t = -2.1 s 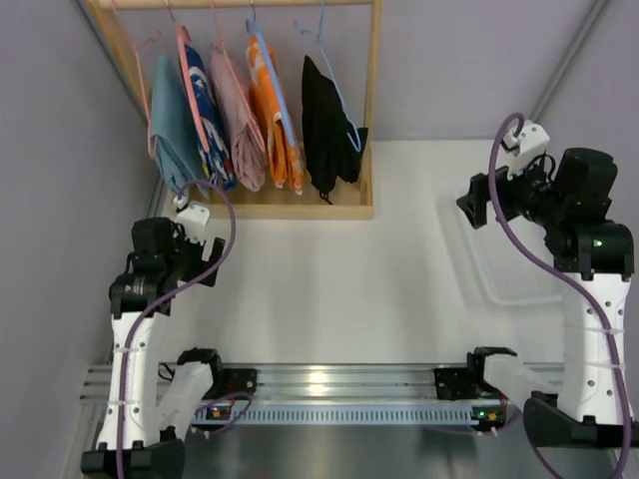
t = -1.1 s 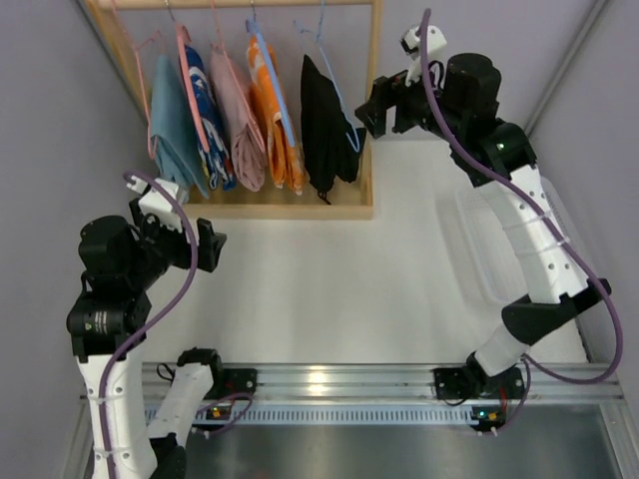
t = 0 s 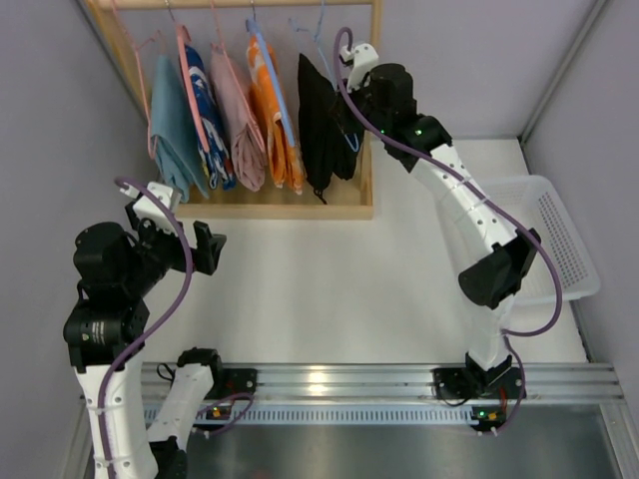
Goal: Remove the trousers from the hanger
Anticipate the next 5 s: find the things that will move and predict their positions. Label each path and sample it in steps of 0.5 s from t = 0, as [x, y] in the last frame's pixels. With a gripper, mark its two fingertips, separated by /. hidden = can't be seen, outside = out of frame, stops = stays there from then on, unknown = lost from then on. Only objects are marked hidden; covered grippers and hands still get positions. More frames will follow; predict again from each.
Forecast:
black trousers: [326, 129] [323, 125] [337, 111] [346, 127] [361, 160] [381, 179] [391, 194] [381, 196] [378, 202] [385, 213] [380, 212]
light blue wire hanger: [326, 73] [327, 68] [344, 59] [360, 69] [376, 97] [400, 123] [403, 138] [401, 140] [396, 147] [393, 154] [391, 152]
robot's left gripper: [182, 222]/[223, 236] [188, 216]/[228, 230] [193, 215]/[232, 228] [208, 211]/[242, 227] [231, 174]/[255, 181] [328, 153]/[346, 154] [399, 143]/[414, 137] [420, 143]/[432, 138] [424, 142]/[425, 142] [414, 153]/[415, 153] [415, 148]/[416, 148]
robot's right gripper: [330, 112]/[330, 112] [335, 99]/[335, 99] [346, 89]/[346, 89] [367, 104]/[367, 104] [388, 147]/[388, 147] [411, 167]/[411, 167] [410, 180]/[410, 180] [404, 184]/[404, 184] [389, 187]/[401, 183] [427, 191]/[457, 181] [423, 257]/[456, 237]

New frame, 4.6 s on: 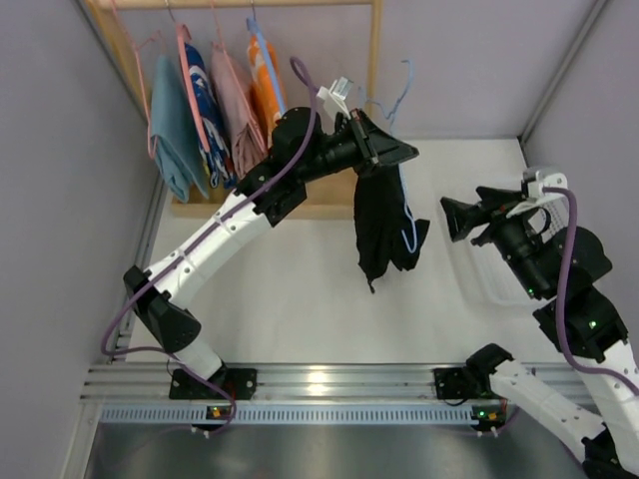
black trousers: [385, 214] [377, 212] [372, 210] [374, 210] [380, 210] [380, 208] [381, 209] [371, 214] [364, 216] [372, 213] [377, 212]
light blue wire hanger: [391, 154] [390, 151] [390, 146] [391, 144] [391, 144] [390, 144] [380, 145] [369, 137] [364, 130] [363, 130] [362, 135]
robot's left gripper: [414, 151]/[415, 151] [415, 149]/[416, 148] [416, 144]/[416, 144] [416, 142]/[416, 142] [416, 142]/[416, 142] [416, 141]/[416, 141] [404, 141]/[404, 141] [384, 141]/[384, 140] [385, 125]/[386, 125] [385, 125]/[386, 125] [383, 132]/[384, 132]
robot's right gripper: [443, 196]/[474, 188] [414, 266]/[445, 243] [397, 265]/[425, 239] [380, 268]/[403, 238] [382, 256]/[405, 229] [382, 238]/[404, 217] [403, 224]/[403, 224] [410, 222]/[411, 221] [395, 244]/[399, 238] [397, 238]/[397, 238] [411, 225]/[411, 225]

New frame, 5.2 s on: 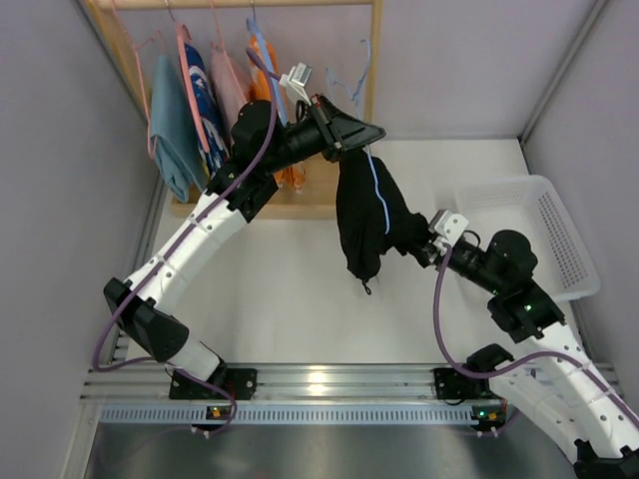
black trousers: [374, 214] [361, 210] [361, 212] [363, 211] [368, 220] [384, 217] [410, 195] [441, 165] [497, 177] [546, 184] [549, 171]
light blue wire hanger: [360, 135] [358, 123] [358, 123] [358, 123] [360, 143] [359, 163] [358, 180] [357, 190] [358, 202] [360, 209] [363, 194]
robot's left gripper: [381, 131]/[382, 131] [382, 119]/[382, 119] [382, 120]/[382, 120] [382, 120]/[382, 120] [382, 140]/[383, 139] [377, 156]/[378, 156] [369, 179]/[370, 178] [363, 204]/[364, 204] [359, 221]/[359, 221] [359, 223]/[359, 223] [360, 209]/[360, 209]
robot's right gripper: [406, 233]/[409, 230] [391, 252]/[398, 238] [390, 260]/[405, 231] [387, 251]/[403, 225] [397, 225]/[397, 225] [423, 189]/[423, 189] [467, 129]/[467, 129] [507, 78]/[507, 78] [578, 52]/[578, 52] outside [624, 76]/[624, 76]

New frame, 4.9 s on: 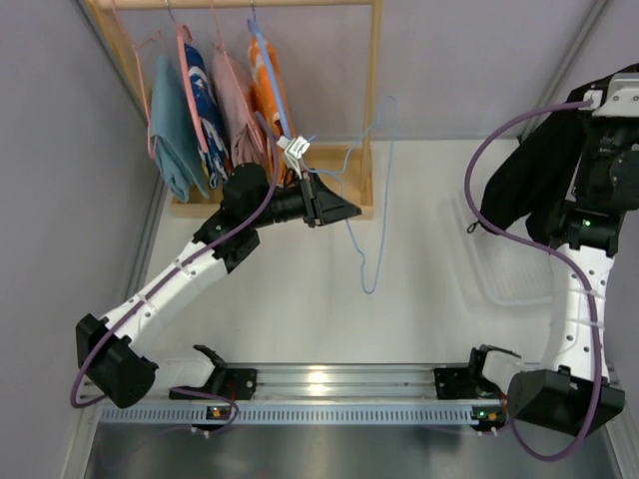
black trousers: [555, 164] [509, 220] [502, 237] [507, 243] stops
light blue wire hanger: [363, 195] [362, 188] [358, 185] [352, 184] [345, 188] [344, 191] [343, 187] [327, 193] [355, 188] [358, 98] [358, 71]
robot's left gripper: [360, 210]/[360, 210] [359, 206]/[359, 207] [355, 206]/[355, 206] [351, 206]/[351, 206] [348, 202]/[349, 202] [348, 206]/[349, 205] [348, 200]/[349, 200] [332, 197]/[352, 197] [307, 181]/[336, 190] [270, 163]/[300, 169] [266, 172]/[294, 173]
robot's right gripper: [633, 70]/[633, 70] [547, 159]/[547, 159] [536, 213]/[536, 213] [528, 215]/[570, 210] [452, 188]/[486, 168] [347, 236]/[368, 212] [337, 237]/[342, 231] [335, 237]/[335, 237] [361, 228]/[361, 228] [360, 142]/[360, 142] [353, 105]/[353, 105]

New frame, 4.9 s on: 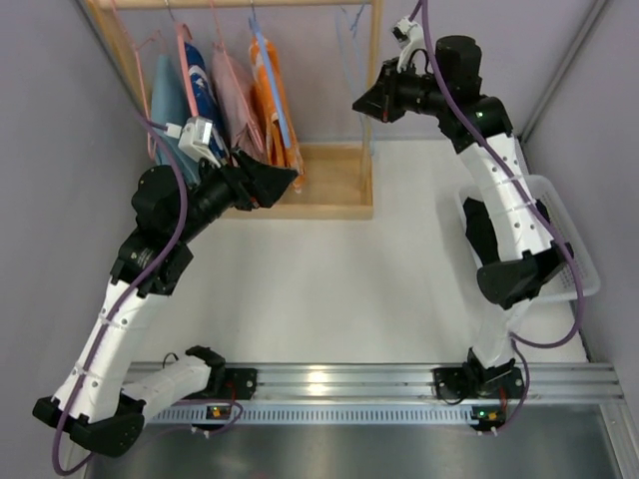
orange and white trousers: [276, 118] [276, 118] [276, 118] [276, 118] [276, 118] [276, 112] [276, 113] [273, 110] [276, 108] [296, 108] [303, 94]
blue plastic hanger: [271, 76] [271, 76] [271, 76] [271, 76] [271, 76] [274, 73] [272, 74] [270, 73] [274, 68] [288, 72] [297, 69]
robot's left gripper: [266, 171]/[295, 172] [262, 175]/[289, 173] [255, 168]/[284, 170] [245, 106]/[272, 106] [254, 90]/[267, 85] [258, 87]/[274, 78] [264, 80]/[279, 69] [281, 74]/[285, 71] [289, 61]/[291, 59] [308, 65]/[310, 63] [316, 55]/[317, 53]
robot's right gripper: [354, 106]/[354, 106] [361, 102]/[361, 102] [359, 121]/[380, 120] [394, 136]/[425, 127] [400, 145]/[432, 137] [399, 154]/[431, 145] [397, 161]/[428, 152] [396, 166]/[427, 158] [398, 169]/[429, 160] stops

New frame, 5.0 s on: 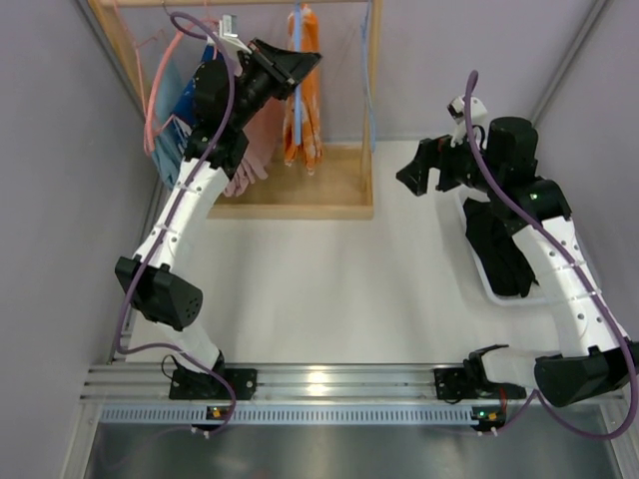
orange and white trousers: [303, 92] [303, 114] [300, 146] [298, 163] [299, 150] [299, 142] [298, 144] [297, 146] [297, 146] [304, 143] [306, 149]
blue plastic hanger: [298, 68] [292, 90] [288, 119] [287, 132] [286, 121] [283, 113] [284, 115] [285, 116] [286, 116] [286, 115] [285, 122]
robot's left gripper: [316, 55]/[317, 53] [311, 86]/[312, 84] [305, 115]/[306, 114] [307, 131]/[308, 129] [305, 111]/[306, 110] [304, 109]/[305, 108] [304, 109]/[305, 107] [306, 110]/[307, 108] [307, 110]/[308, 108] [307, 110]/[308, 108] [306, 116]/[307, 114]
robot's right gripper: [399, 174]/[429, 164] [398, 177]/[427, 163] [373, 189]/[401, 164] [308, 227]/[334, 193] [294, 228]/[321, 198] [298, 186]/[331, 163] [291, 176]/[323, 152] [288, 184]/[320, 157] [284, 193]/[313, 163] [297, 173]/[324, 152] [306, 157]/[307, 156]

